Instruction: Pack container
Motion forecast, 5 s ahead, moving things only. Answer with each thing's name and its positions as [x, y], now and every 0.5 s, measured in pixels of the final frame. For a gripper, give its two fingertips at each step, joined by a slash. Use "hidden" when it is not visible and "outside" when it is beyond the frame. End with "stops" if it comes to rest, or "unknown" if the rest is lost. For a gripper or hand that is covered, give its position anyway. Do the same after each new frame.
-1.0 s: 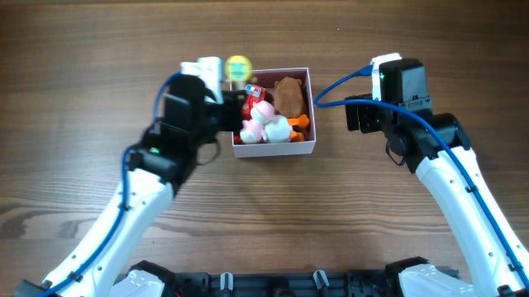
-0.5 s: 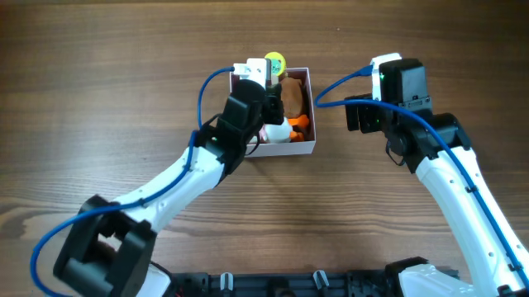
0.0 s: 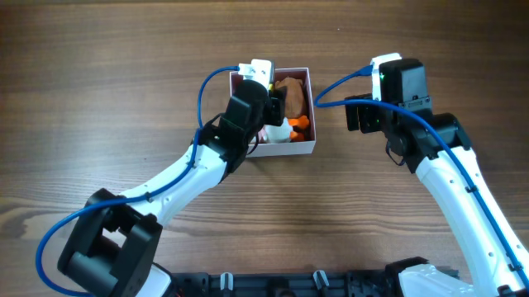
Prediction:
robot's left gripper: [268, 87]/[284, 90] [268, 107]/[273, 108] [267, 92]/[276, 94] [161, 87]/[197, 76] [143, 90]/[182, 73] stops
robot's right gripper: [353, 104]/[399, 95] [353, 104]/[399, 95] [353, 104]/[399, 95] [353, 104]/[399, 95] [353, 104]/[399, 95] [357, 100]/[405, 92] [410, 159]/[473, 147] [383, 148]/[430, 144] [373, 153]/[416, 149] stops

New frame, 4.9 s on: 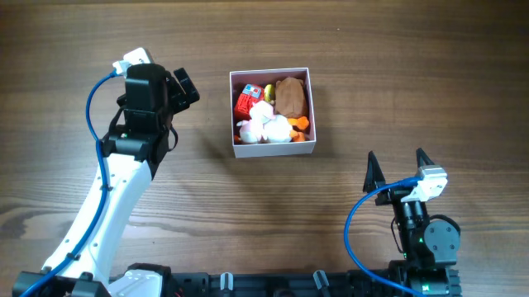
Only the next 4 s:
robot's left gripper: [143, 91]/[183, 74] [107, 115]/[153, 96] [89, 198]/[135, 188] [130, 161]/[168, 153] [135, 164]/[172, 156] stops

